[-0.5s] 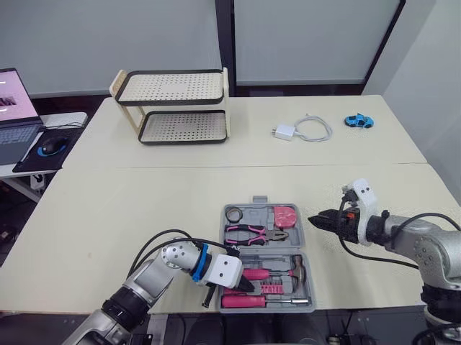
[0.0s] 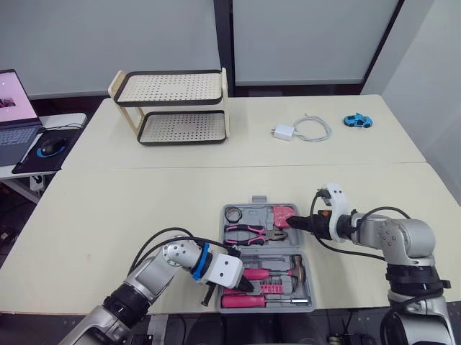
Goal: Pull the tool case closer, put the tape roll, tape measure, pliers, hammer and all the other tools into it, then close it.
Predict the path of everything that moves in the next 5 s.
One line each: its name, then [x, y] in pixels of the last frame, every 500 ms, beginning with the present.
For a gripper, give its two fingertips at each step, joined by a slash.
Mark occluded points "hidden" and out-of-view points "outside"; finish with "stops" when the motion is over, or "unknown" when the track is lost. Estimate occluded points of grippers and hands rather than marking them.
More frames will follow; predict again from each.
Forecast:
grey tool case: [265, 257] [262, 258] [259, 258] [257, 258] [255, 257] [253, 257] [253, 258] [253, 258] [253, 259] [252, 262] [254, 271]
black tape roll: [233, 214] [228, 215] [224, 216] [219, 217] [215, 216] [211, 216] [212, 219] [213, 221] [214, 222] [212, 228] [210, 236]
pink tape measure: [285, 216] [279, 215] [274, 213] [270, 212] [268, 210] [268, 209] [271, 212] [274, 215] [275, 215] [276, 220] [276, 225]
pink and black pliers: [255, 235] [251, 235] [247, 236] [243, 236] [241, 235] [239, 235] [240, 236] [240, 237] [241, 238] [239, 241] [236, 244]
left gripper: [254, 287]/[253, 290] [251, 289]/[250, 292] [249, 290]/[247, 293] [246, 291]/[245, 294] [245, 292]/[244, 295] [241, 292]/[240, 295] [226, 288]/[225, 291] [211, 284]/[210, 287] [199, 281]/[198, 284] [195, 269]/[195, 272] [192, 257]/[191, 260]
right gripper: [287, 219]/[286, 221] [283, 215]/[278, 218] [279, 212]/[271, 216] [276, 207]/[265, 213] [276, 202]/[264, 212] [278, 199]/[264, 212] [283, 199]/[270, 219] [288, 200]/[275, 225] [292, 204]/[280, 233] [294, 211]/[284, 245] [299, 231]/[295, 271]

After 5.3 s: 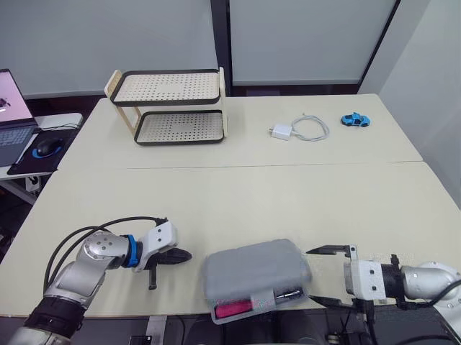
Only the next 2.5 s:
grey tool case: [257, 280] [259, 282] [262, 282] [268, 280] [274, 277] [275, 275]
left gripper: [192, 255]/[191, 258] [189, 274]/[188, 277] [208, 275]/[208, 278] [220, 263]/[220, 266] [227, 255]/[227, 258] [228, 254]/[228, 257]
right gripper: [306, 252]/[308, 296] [325, 256]/[326, 279] [314, 265]/[314, 271] [313, 265]/[313, 268] [317, 262]/[317, 265] [318, 258]/[318, 261]

